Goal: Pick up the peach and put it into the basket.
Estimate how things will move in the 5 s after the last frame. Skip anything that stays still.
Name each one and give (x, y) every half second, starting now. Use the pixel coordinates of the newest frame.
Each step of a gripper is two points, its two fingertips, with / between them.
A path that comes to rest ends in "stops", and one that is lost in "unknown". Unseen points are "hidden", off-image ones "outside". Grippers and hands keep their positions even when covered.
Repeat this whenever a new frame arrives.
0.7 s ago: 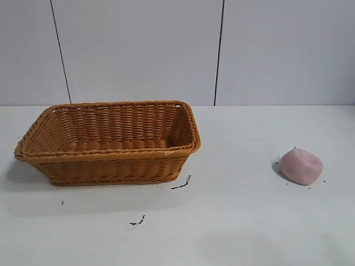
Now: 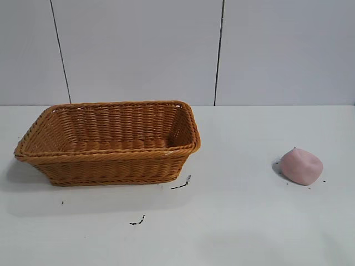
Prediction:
pink peach: (301, 166) (301, 166) (301, 166) (301, 166) (301, 166) (301, 166) (302, 145) (293, 76) (199, 57) (139, 112) (127, 141)
black robot gripper: outside outside (311, 119)/(354, 117) (295, 134)/(344, 131) (278, 156)/(331, 153) (276, 168)/(329, 164) (292, 148)/(316, 141) (287, 79)/(303, 72) (194, 61)/(209, 52) (135, 118)/(147, 109) (108, 121)/(145, 109)

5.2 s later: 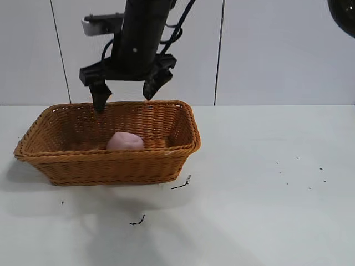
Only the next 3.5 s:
black robot gripper: (99, 113)/(148, 100) (142, 75)/(188, 67) (206, 68)/(253, 65) (269, 61)/(317, 63) (312, 42)/(354, 43) outside outside outside

